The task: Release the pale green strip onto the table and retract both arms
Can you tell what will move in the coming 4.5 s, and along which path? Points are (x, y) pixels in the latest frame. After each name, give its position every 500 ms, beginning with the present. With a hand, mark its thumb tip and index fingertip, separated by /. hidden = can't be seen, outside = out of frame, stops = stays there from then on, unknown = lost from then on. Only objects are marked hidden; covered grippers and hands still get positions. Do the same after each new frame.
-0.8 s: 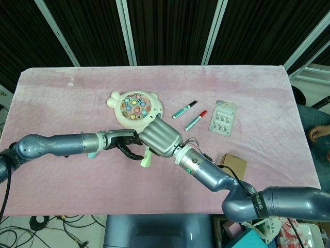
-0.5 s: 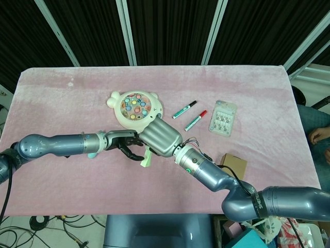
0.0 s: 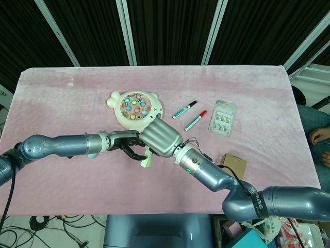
long pale green strip: (147, 157) (147, 156) (147, 155) (140, 153) (126, 147) (118, 144) (123, 152) (126, 160) stops
short pale green strip: (151, 144) (151, 145) (152, 144) (159, 140) (171, 144) (178, 155) (179, 159) stops
left robot hand: (146, 158)/(146, 146) (148, 155)/(147, 146) (147, 154)/(146, 147) (140, 153)/(145, 145) (126, 147)/(131, 141) (117, 144)/(120, 140) (120, 153)/(125, 144) (121, 163)/(135, 137) (122, 149)/(132, 117) (70, 157)/(73, 120)
right robot hand: (150, 148)/(144, 142) (150, 149)/(144, 142) (150, 148)/(144, 142) (158, 142)/(153, 136) (170, 145)/(166, 140) (178, 156)/(174, 151) (180, 164)/(175, 156) (186, 169)/(173, 151) (216, 145)/(205, 118) (275, 154)/(279, 116)

